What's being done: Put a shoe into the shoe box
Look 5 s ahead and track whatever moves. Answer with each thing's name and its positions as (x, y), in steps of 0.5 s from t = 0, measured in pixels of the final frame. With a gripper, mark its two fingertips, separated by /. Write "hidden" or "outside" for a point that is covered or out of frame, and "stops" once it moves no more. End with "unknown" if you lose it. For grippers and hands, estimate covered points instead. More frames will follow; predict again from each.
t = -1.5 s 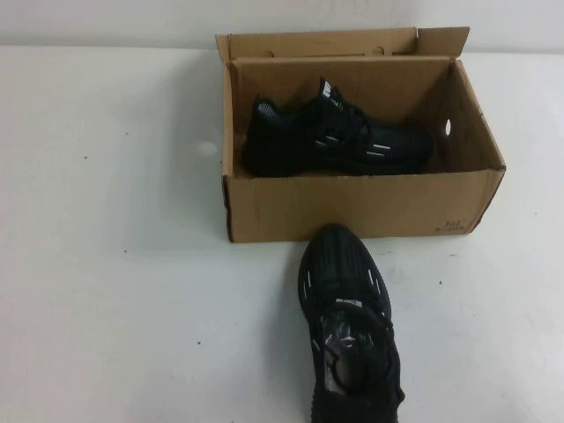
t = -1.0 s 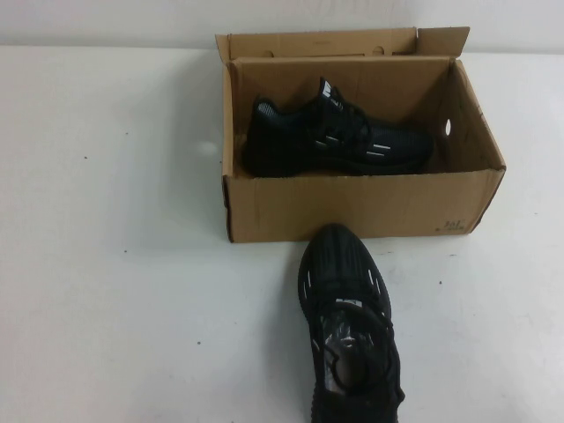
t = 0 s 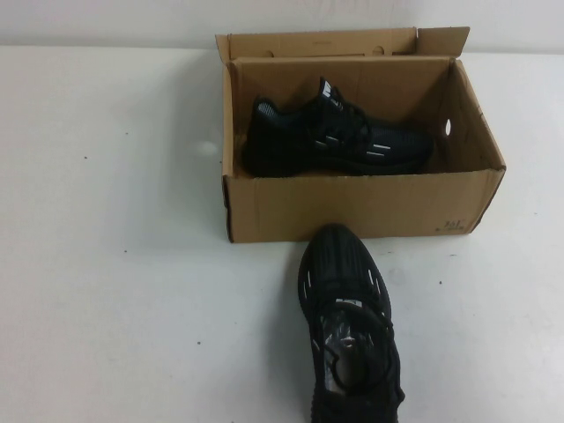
black sneaker: (350, 330) (350, 330) (350, 330) (350, 330) (350, 330) (350, 330) (350, 330) (350, 330) (350, 307) (349, 266) (364, 248)
robot's left gripper: outside outside outside outside outside outside outside outside outside (75, 340)/(75, 340) (217, 273)/(217, 273)
robot's right gripper: outside outside outside outside outside (456, 310)/(463, 309) (340, 344)/(358, 337) (288, 365)/(325, 357) (329, 368)/(330, 368) (356, 295)/(356, 294) (419, 276)/(420, 274)

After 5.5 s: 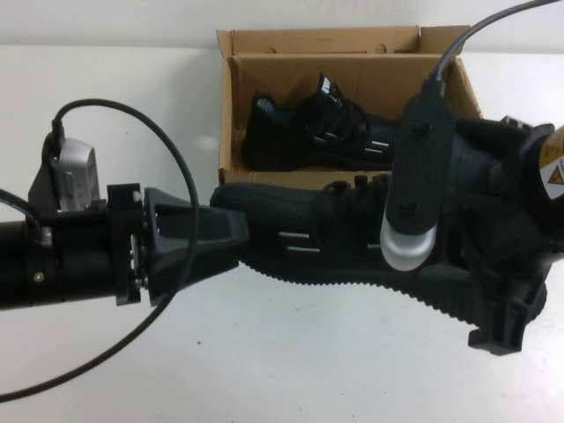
black sneaker: (378, 245) (392, 238) (384, 241) (384, 262) (377, 256) (376, 257) (379, 250) (385, 205) (390, 159) (384, 125) (364, 117)
robot's left gripper: (236, 248)/(244, 228) (231, 245)/(245, 200) (267, 206)/(271, 196) (268, 213)/(272, 206) (258, 207)/(263, 200) (259, 207)/(264, 201) (261, 208)/(265, 202) (254, 215)/(275, 179) (176, 184)/(188, 145) (157, 210)/(157, 210) outside
robot's right gripper: (431, 268)/(431, 267) (441, 265)/(441, 264) (427, 275)/(427, 273) (387, 313)/(433, 249) (396, 199)/(465, 237) (343, 179)/(401, 233) (326, 194)/(351, 215) (329, 191)/(331, 192) (359, 145)/(360, 147) (392, 66)/(393, 67) (344, 59)/(345, 59)

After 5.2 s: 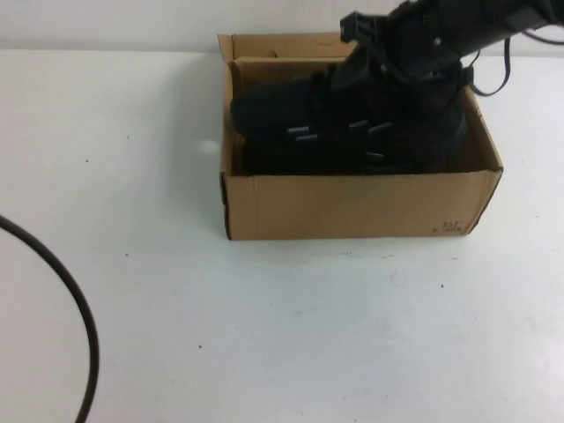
black sneaker: (354, 120) (358, 153) (347, 164) stops
robot's right gripper: (337, 84)/(338, 84) (345, 142)/(346, 143) (329, 133)/(356, 147) (395, 77)/(426, 77) outside outside outside outside (552, 371)/(552, 371) (532, 408)/(532, 408) (525, 419)/(525, 419)

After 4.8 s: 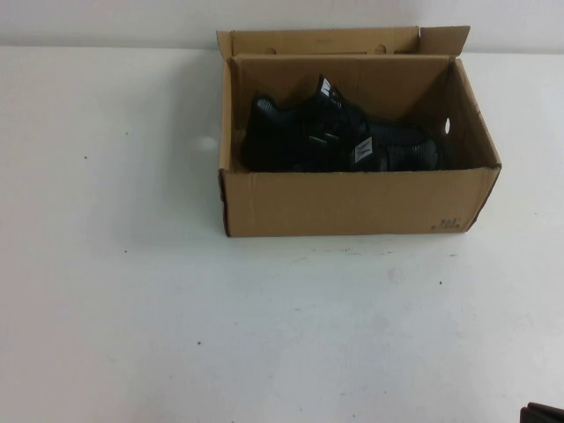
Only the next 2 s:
robot's right gripper: (527, 418)/(527, 418) (525, 419)/(525, 419) (548, 401)/(548, 401) outside outside

